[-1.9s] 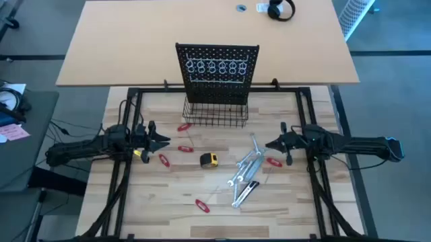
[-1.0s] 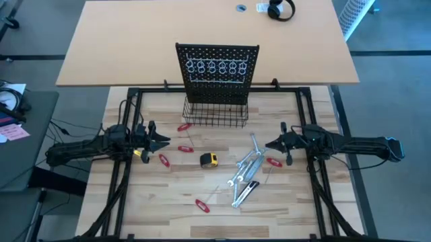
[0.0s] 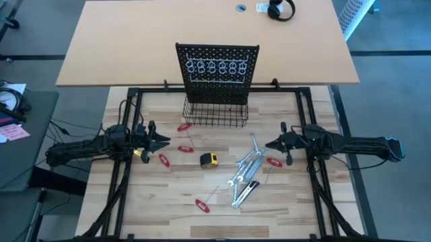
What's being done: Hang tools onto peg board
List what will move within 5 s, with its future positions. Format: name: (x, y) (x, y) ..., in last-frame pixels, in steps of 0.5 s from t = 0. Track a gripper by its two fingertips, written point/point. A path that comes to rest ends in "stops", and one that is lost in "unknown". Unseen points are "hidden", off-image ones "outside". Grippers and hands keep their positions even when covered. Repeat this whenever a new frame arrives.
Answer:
yellow and black tape measure: (209, 160) (209, 160) (209, 160) (209, 160) (209, 160) hidden hidden hidden hidden (201, 121) (202, 122)
robot's right gripper: (266, 146)/(265, 145) (275, 151)/(275, 150) (225, 156)/(223, 150) (208, 169)/(205, 155) (207, 167)/(205, 153) (209, 168)/(206, 155) (208, 168)/(207, 157) (199, 146)/(197, 135) (199, 121)/(199, 110) (199, 123)/(200, 113) (202, 124)/(203, 114)

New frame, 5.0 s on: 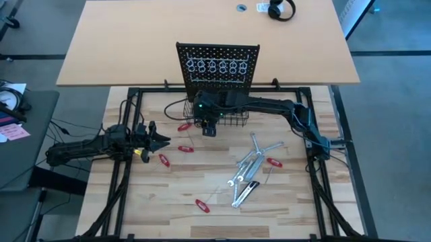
grey utility knife: (254, 169) (254, 169) (254, 169) (254, 169) (254, 169) (254, 169) (254, 169) (254, 169) (254, 169) (253, 169) (245, 167)
robot's right gripper: (202, 124)/(203, 114) (202, 124)/(203, 114) (201, 127)/(201, 117) (201, 128)/(201, 117) (200, 130)/(199, 119) (197, 127)/(196, 114) (228, 157)/(226, 147) (248, 176)/(248, 168) (257, 175)/(252, 163) (257, 173)/(255, 166) (247, 166)/(245, 160)

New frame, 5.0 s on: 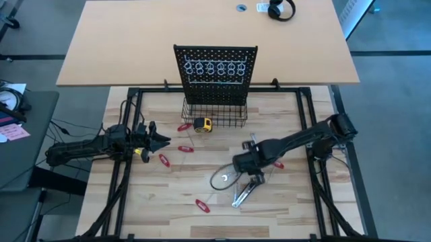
grey utility knife: (245, 167) (233, 122) (231, 114) (230, 114) (229, 113) (229, 108) (229, 105) (230, 108) (229, 110) stops
robot's right gripper: (247, 166)/(245, 160) (225, 124)/(226, 118) (225, 113)/(227, 107) (225, 118)/(226, 112) (228, 118)/(229, 112) (225, 112)/(227, 106) (227, 110)/(229, 104) (229, 111)/(231, 105) (228, 115)/(229, 109) (230, 117)/(231, 109) (228, 115)/(229, 106)

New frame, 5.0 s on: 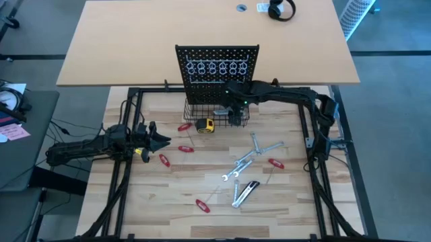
silver and black box cutter: (246, 194) (246, 194) (246, 194) (246, 194) (245, 194) (242, 181) (234, 150) (228, 121) (228, 111) stops
robot's right gripper: (228, 115)/(229, 106) (232, 124)/(232, 113) (250, 160)/(249, 149) (251, 195)/(247, 183) (251, 199)/(244, 185) (248, 192)/(246, 186) (242, 175)/(241, 168) (228, 119)/(229, 113) (227, 112)/(228, 106) (226, 114)/(228, 107) (229, 112)/(231, 106)

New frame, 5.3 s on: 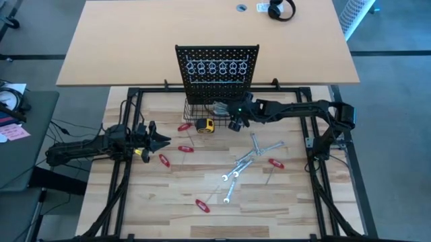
yellow and black tape measure: (205, 126) (205, 129) (207, 130) (209, 130) stops
black pegboard with wire basket: (217, 85) (217, 90) (216, 95) (214, 97) (214, 97) (214, 97) (214, 97) (214, 97) (213, 95) (211, 93) (214, 90)
robot's left gripper: (171, 141)/(171, 144) (171, 141)/(171, 144) (171, 141)/(171, 144) (171, 141)/(171, 144) (167, 124)/(167, 127) (166, 119)/(167, 121) (172, 105)/(177, 113) (179, 95)/(185, 105) (182, 99)/(183, 101) (180, 98)/(181, 101) (184, 97)/(184, 99)

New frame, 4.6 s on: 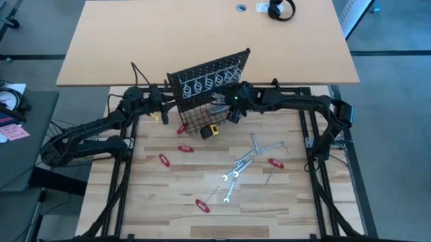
yellow and black tape measure: (209, 131) (212, 131) (213, 127) (210, 126) (205, 124) (202, 123) (202, 124) (202, 125) (203, 125) (199, 125) (195, 124)
silver and black box cutter: (227, 100) (226, 105) (226, 107) (225, 108) (225, 109) (224, 109) (223, 111) (222, 113) (221, 115) (220, 112) (219, 108)
black pegboard with wire basket: (210, 91) (215, 90) (213, 83) (212, 83) (209, 81) (206, 80) (208, 81) (211, 83) (215, 84) (212, 85) (209, 85)
robot's left gripper: (180, 98)/(180, 101) (185, 96)/(186, 98) (187, 91)/(187, 92) (186, 88)/(187, 89) (181, 84)/(182, 85) (182, 85)/(182, 86) (183, 90)/(183, 91) (185, 91)/(185, 93) (186, 84)/(186, 87) (183, 79)/(183, 83) (180, 77)/(181, 81)
robot's right gripper: (228, 105)/(231, 98) (229, 110)/(231, 103) (230, 113)/(232, 106) (227, 114)/(229, 107) (227, 115)/(229, 108) (228, 115)/(229, 108) (225, 117)/(226, 109) (225, 118)/(226, 111) (224, 119)/(226, 111) (223, 114)/(224, 107) (221, 113)/(222, 105)

